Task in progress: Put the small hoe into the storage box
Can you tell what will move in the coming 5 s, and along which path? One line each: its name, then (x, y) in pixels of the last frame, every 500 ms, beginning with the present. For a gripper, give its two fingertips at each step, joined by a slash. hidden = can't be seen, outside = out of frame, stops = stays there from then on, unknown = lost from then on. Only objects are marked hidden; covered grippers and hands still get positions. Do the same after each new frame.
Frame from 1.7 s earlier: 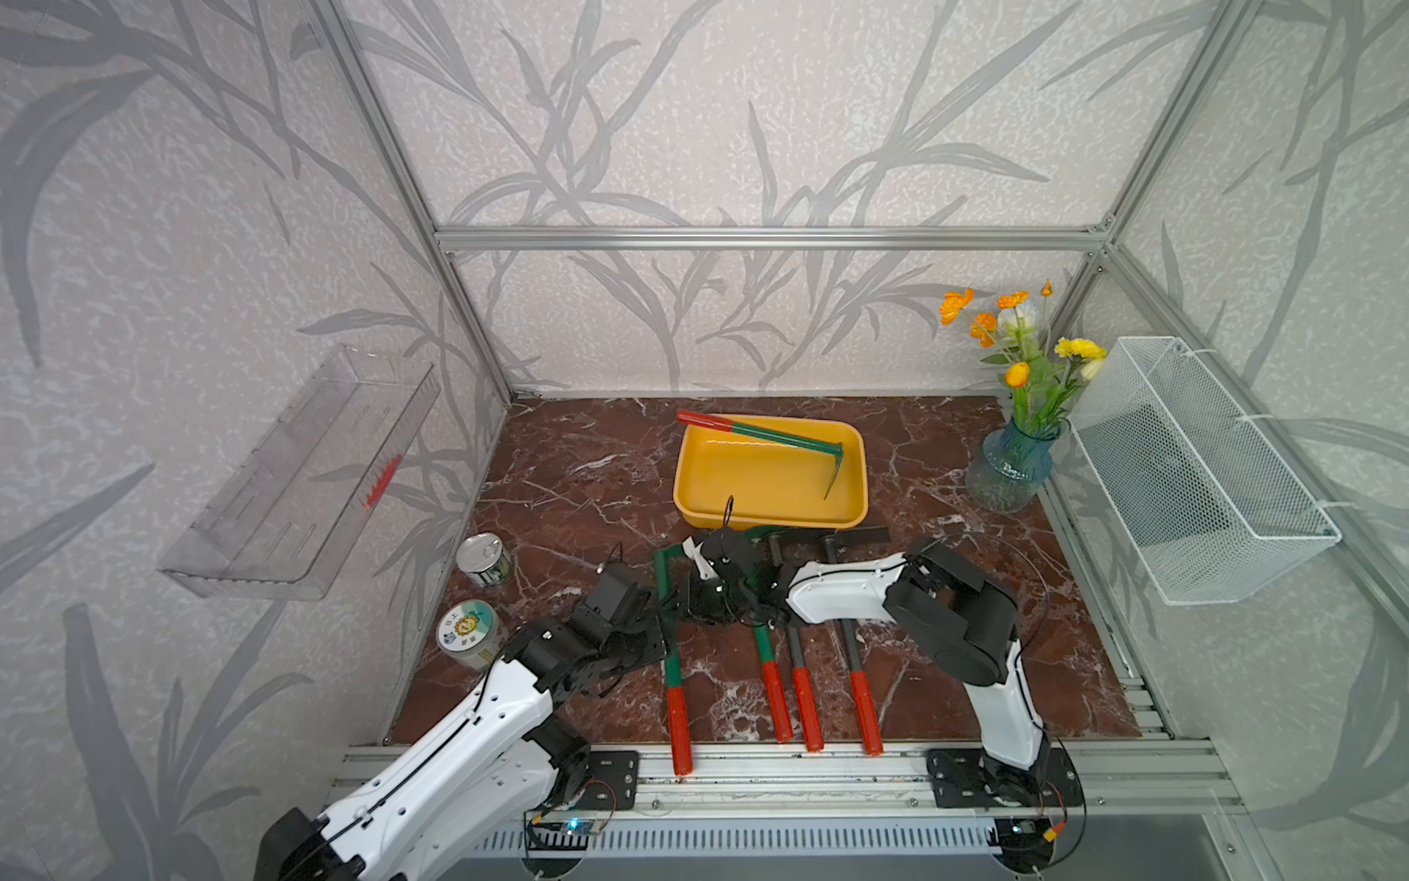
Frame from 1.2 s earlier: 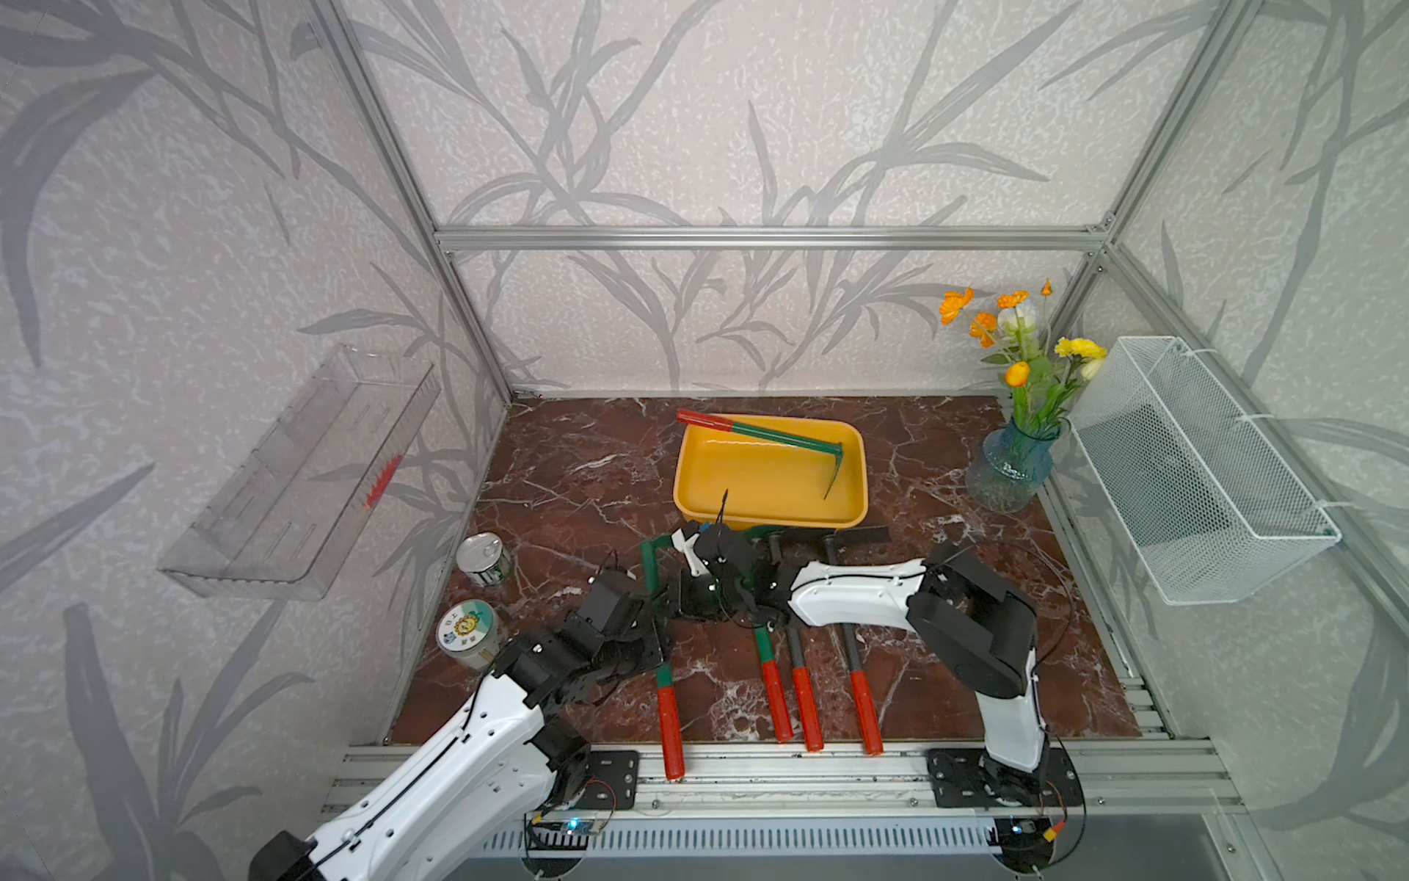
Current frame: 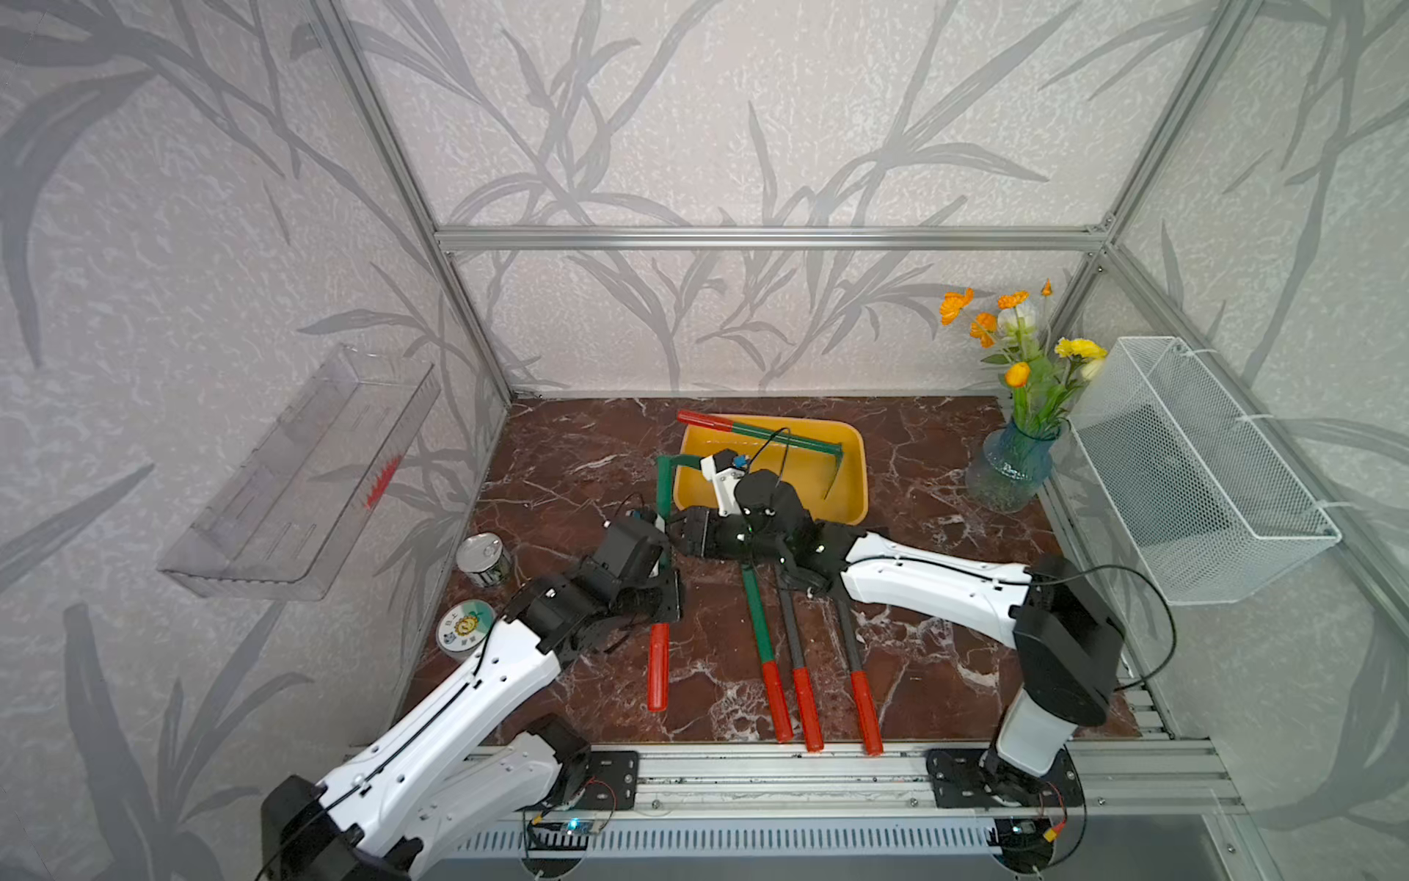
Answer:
green hoe with red grip: (665, 570) (701, 496) (737, 422) (748, 446) (754, 451) (758, 459) stops
robot's left gripper: (670, 592)/(681, 591) (706, 493)/(717, 496) (721, 430)/(728, 436) (719, 475)/(724, 481) (723, 471)/(727, 478) (727, 477)/(731, 484) (730, 467)/(738, 481) (722, 436)/(733, 454) (661, 414)/(687, 429) (641, 460)/(667, 466) (645, 465)/(669, 470)
robot's right gripper: (660, 527)/(677, 529) (739, 520)/(761, 520) (889, 454)/(908, 462) (874, 469)/(893, 477) (860, 472)/(878, 481) (860, 475)/(877, 484) (858, 475)/(875, 484) (857, 478)/(873, 486) (855, 478)/(871, 486) (805, 482)/(822, 484) (737, 472)/(754, 465)

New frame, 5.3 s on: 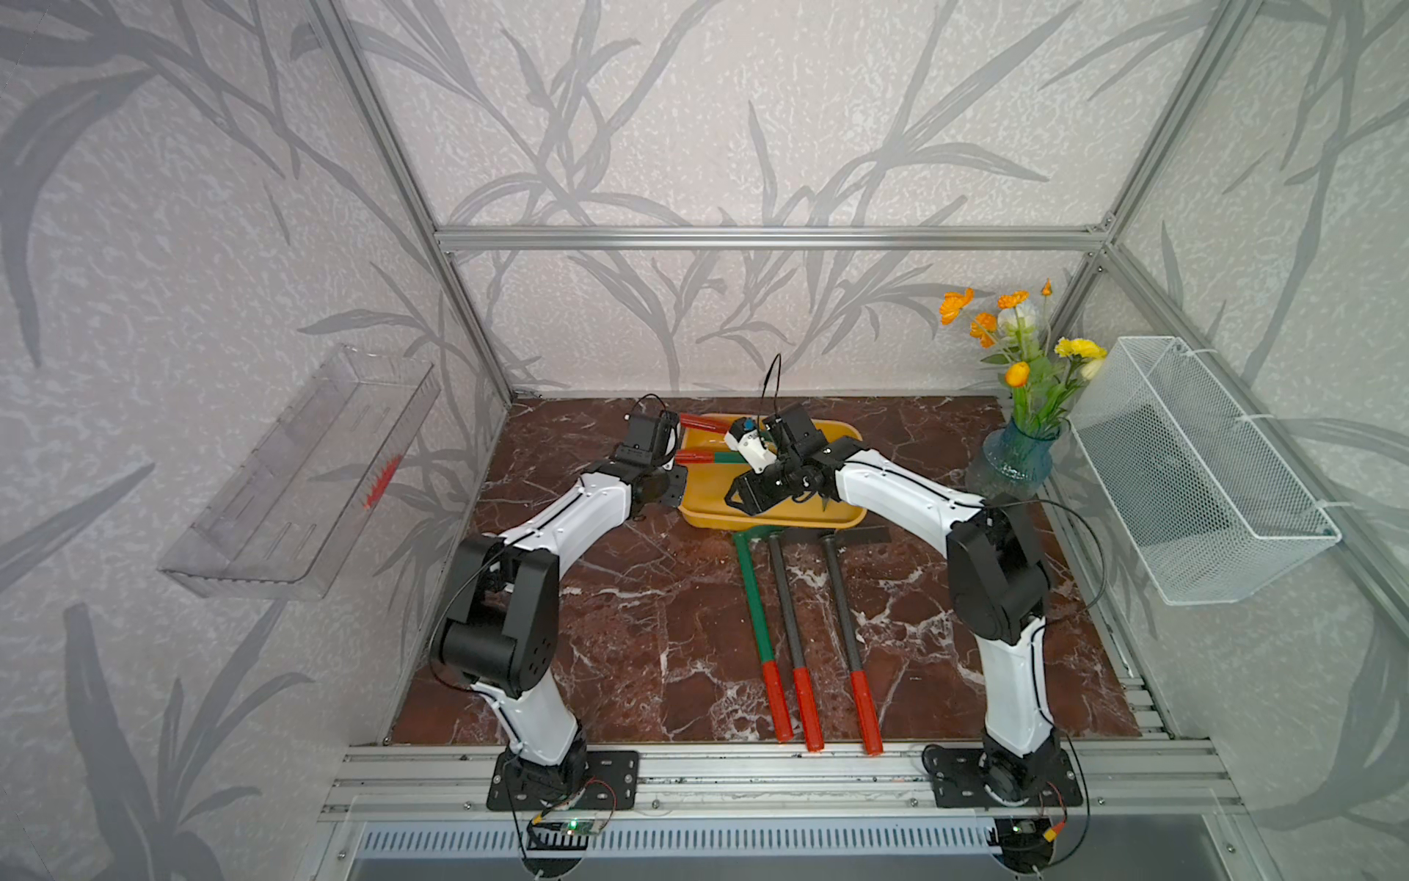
green hoe with red grip: (762, 628) (762, 628) (762, 628) (762, 628) (762, 628) (762, 628) (762, 628) (762, 628) (762, 628) (747, 631) (723, 637)
grey hoe with red grip: (793, 632) (793, 632) (793, 632) (793, 632) (793, 632) (793, 632) (793, 632) (793, 632) (793, 632) (794, 643) (796, 661)
robot's left gripper: (654, 478)/(678, 482) (671, 465)/(693, 470) (685, 445)/(706, 449) (674, 425)/(699, 430) (695, 502)/(726, 501) (735, 606)/(764, 600) (747, 629)/(776, 623) (745, 626)/(769, 620) (755, 626)/(765, 623) (743, 634)/(753, 631) (712, 636)/(723, 635)
robot's right gripper: (727, 500)/(742, 492) (722, 517)/(736, 508) (724, 524)/(738, 516) (728, 503)/(743, 495) (792, 426)/(811, 418) (825, 482)/(843, 477) (848, 485)/(866, 483) (867, 483)/(882, 483) stops

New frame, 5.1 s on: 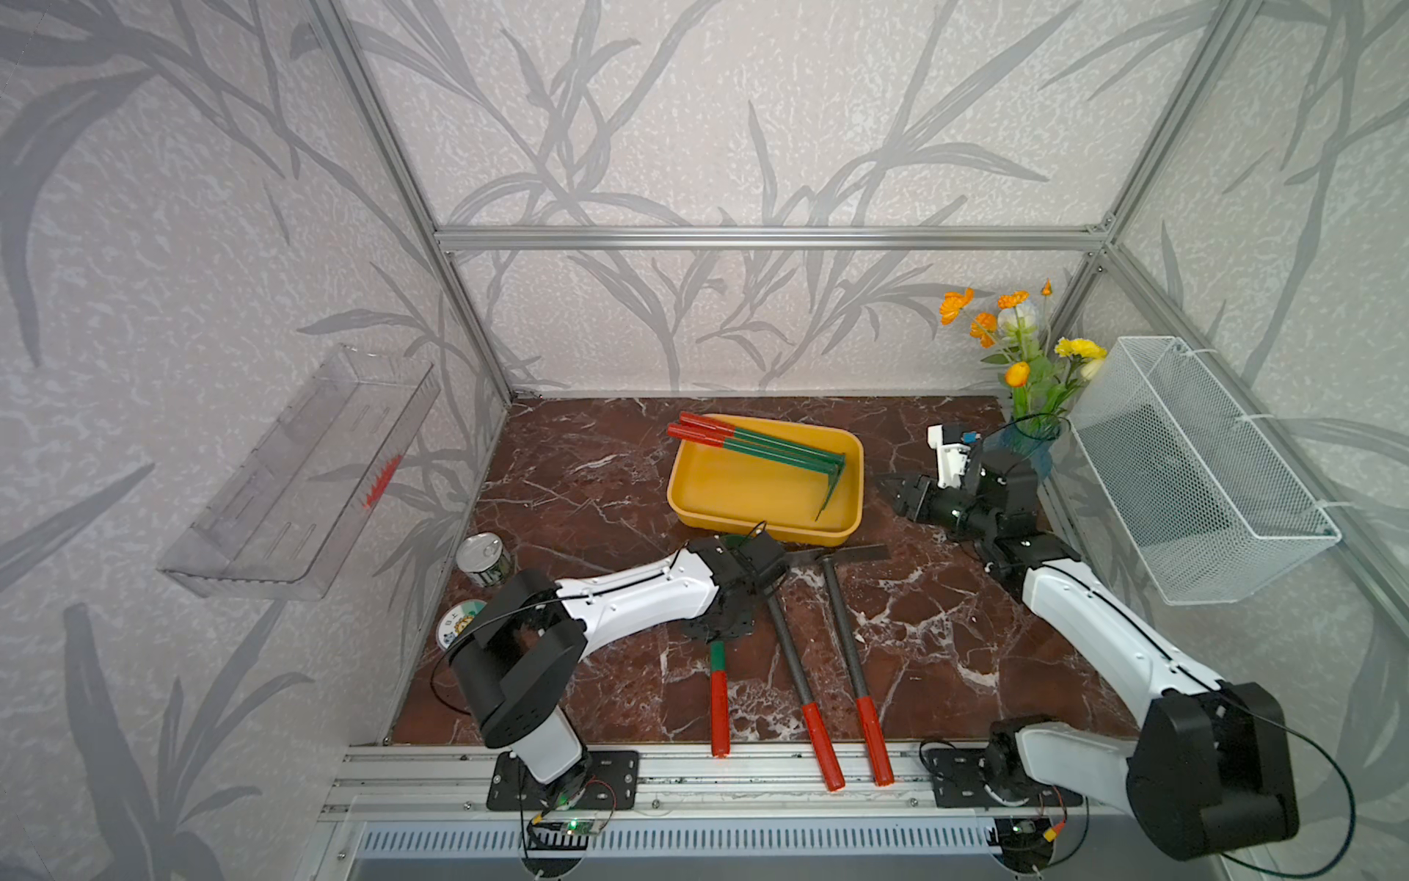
green hoe with red grip: (718, 639) (732, 626) (724, 637) (724, 648) (724, 650) (724, 650) (703, 633) (687, 601) (687, 579) (702, 534) (719, 468)
robot's left gripper: (712, 629)/(723, 628) (726, 608)/(736, 606) (714, 620)/(724, 618) (719, 644)/(729, 643) (710, 657)/(735, 653) (720, 655)/(731, 654) (694, 635)/(705, 634) (663, 609)/(675, 607) (684, 566)/(696, 566) (688, 537)/(700, 538) (698, 483)/(707, 487)
robot's right gripper: (873, 479)/(887, 481) (865, 480)/(879, 482) (849, 485)/(864, 485) (849, 486)/(865, 486) (848, 488)/(863, 489) (851, 487)/(866, 488) (852, 485)/(867, 486) (853, 483)/(868, 484) (843, 496)/(858, 495) (840, 494)/(855, 493) (848, 486)/(864, 485)

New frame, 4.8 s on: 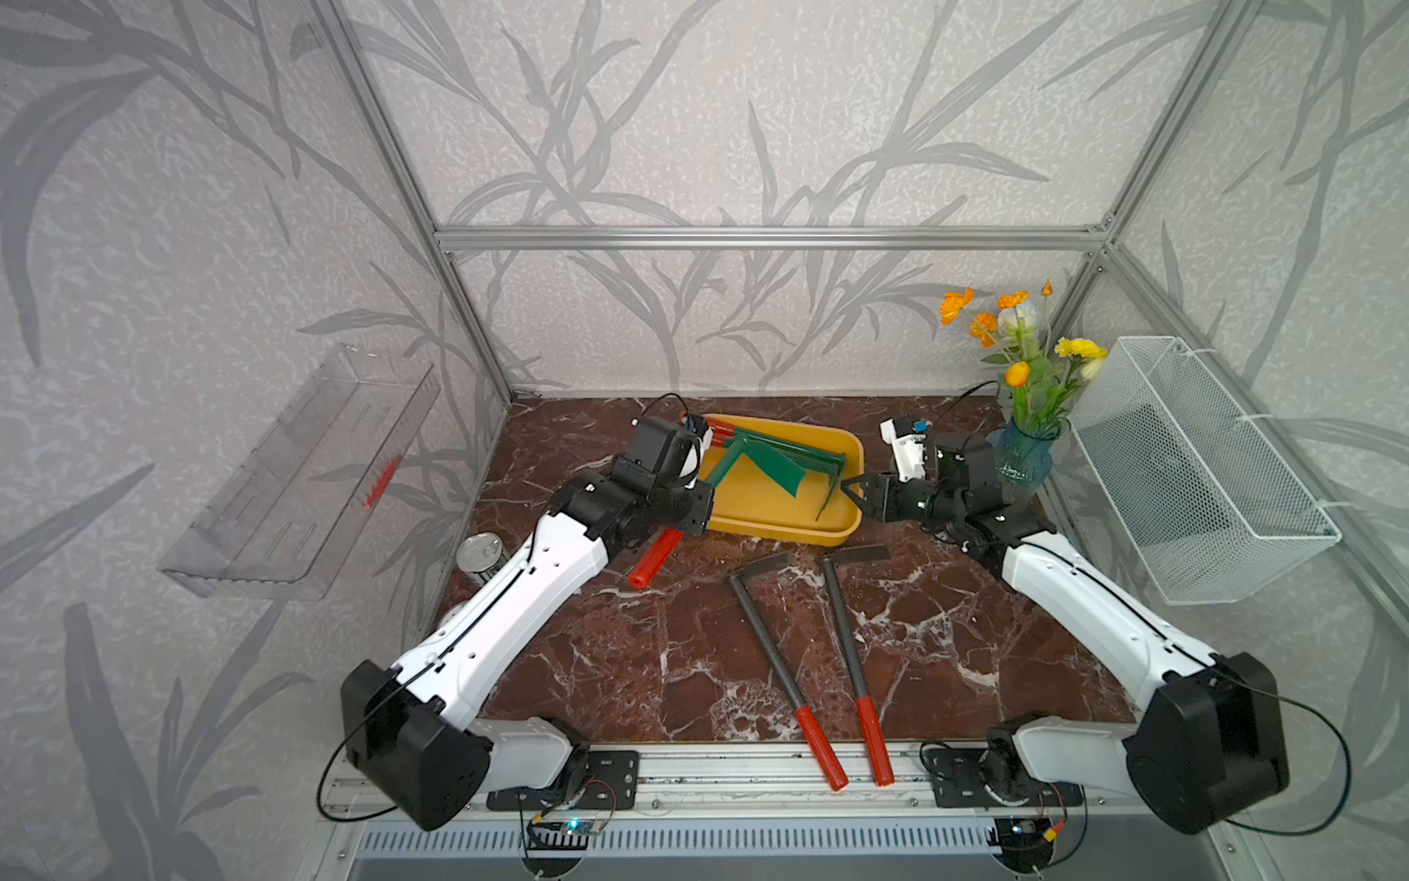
green hoe with red grip: (709, 493) (733, 429) (726, 450) (734, 468) (755, 470) stops
robot's left gripper: (696, 498)/(707, 500) (713, 425)/(719, 430) (702, 449)/(706, 454) (731, 454)/(734, 460) (746, 464)/(749, 470) (750, 456)/(756, 465) (728, 428)/(755, 454) (695, 362)/(739, 380) (679, 467)/(737, 467) (713, 626)/(764, 606) (744, 651)/(787, 620)

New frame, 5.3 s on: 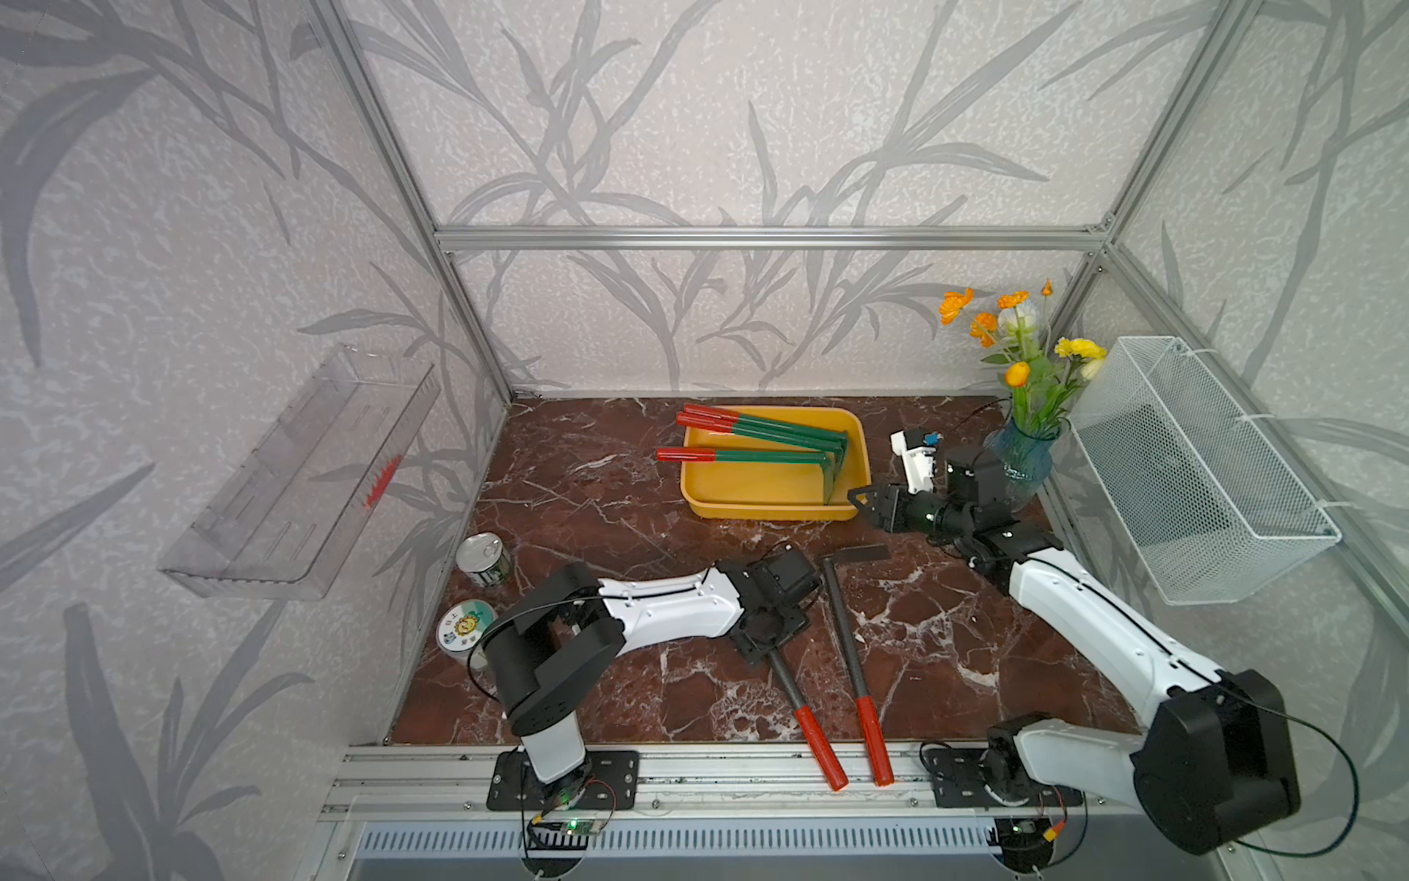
grey hoe with red grip: (784, 667) (783, 671) (782, 675) (758, 624) (740, 564) (764, 526) (782, 507) stops
robot's left gripper: (764, 654)/(794, 628) (781, 650)/(789, 642) (766, 654)/(775, 648) (761, 596)/(772, 597) (740, 540)/(751, 541) (758, 499)/(768, 496) (773, 494)/(782, 490) (771, 495)/(781, 490) (747, 480)/(783, 462) (721, 486)/(765, 500) (742, 498)/(754, 543)
robot's right gripper: (849, 495)/(865, 494) (858, 492)/(872, 493) (857, 493)/(871, 495) (847, 506)/(862, 503) (858, 538)/(875, 534) (817, 566)/(834, 561) (787, 558)/(807, 552) (778, 558)/(787, 555) (782, 552)/(790, 551) stops

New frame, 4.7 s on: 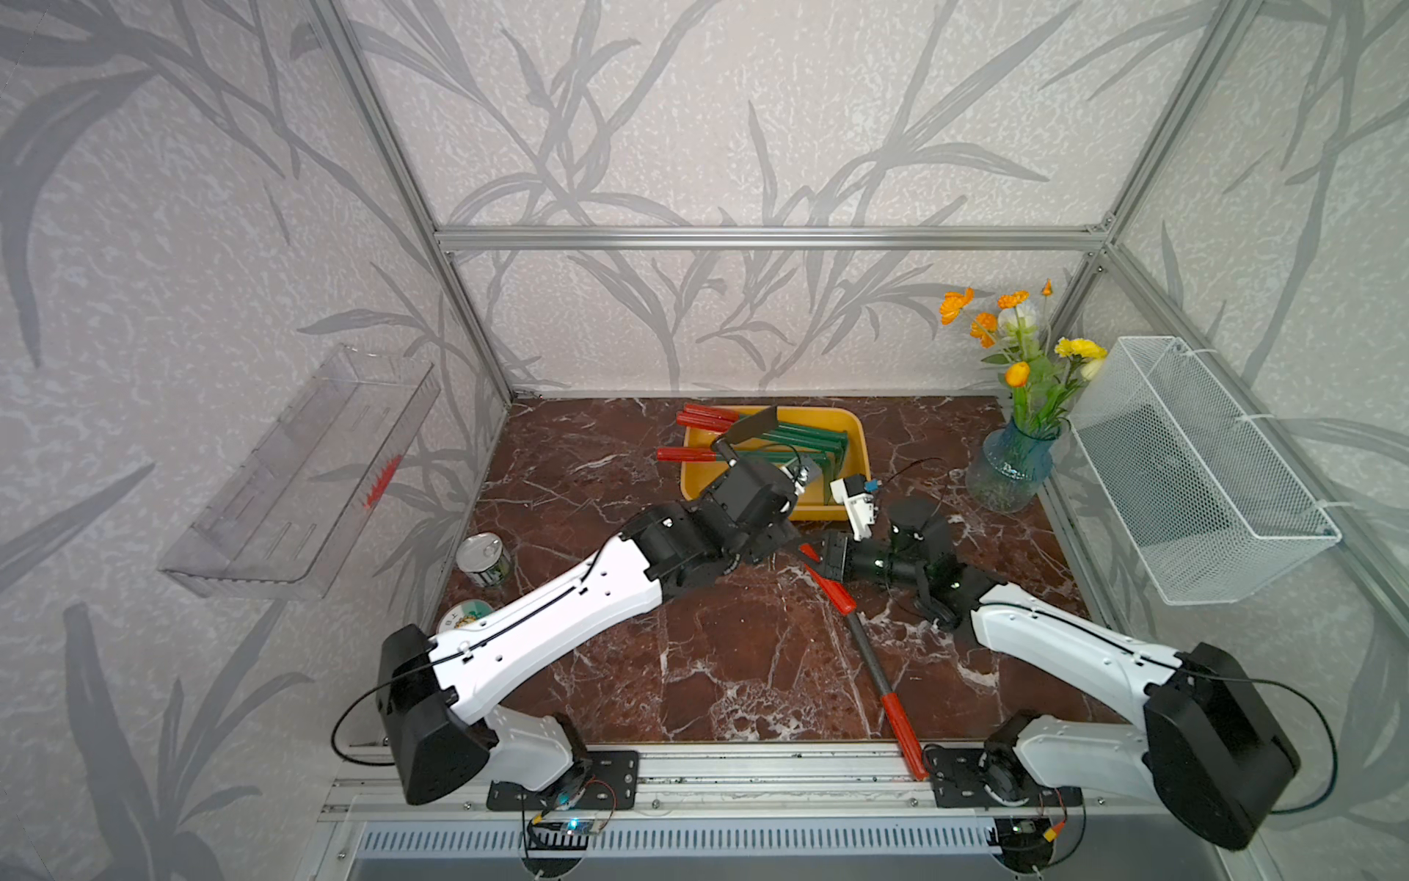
grey hoe with red grip: (779, 515) (782, 513) (787, 505) (801, 479) (802, 462) (811, 453) (806, 455) (795, 454) (782, 443) (762, 439) (732, 459)
robot's left gripper: (739, 482)/(772, 518) (749, 493)/(757, 537) (767, 473)/(783, 518) (709, 458)/(751, 462) (763, 466)/(783, 448) (777, 453)/(790, 435) (802, 445)/(813, 430) (805, 439)/(809, 433) (795, 446)/(800, 442) (771, 411)/(781, 415) (738, 458)/(741, 468)
robot's right gripper: (790, 546)/(796, 546) (795, 548)/(800, 547) (802, 541)/(809, 542) (803, 519)/(809, 521) (799, 506)/(803, 507) (819, 489)/(823, 491) (799, 501)/(804, 502) (793, 498)/(797, 499) (786, 500)/(793, 501) (821, 495)/(837, 495) (881, 487)/(897, 489)

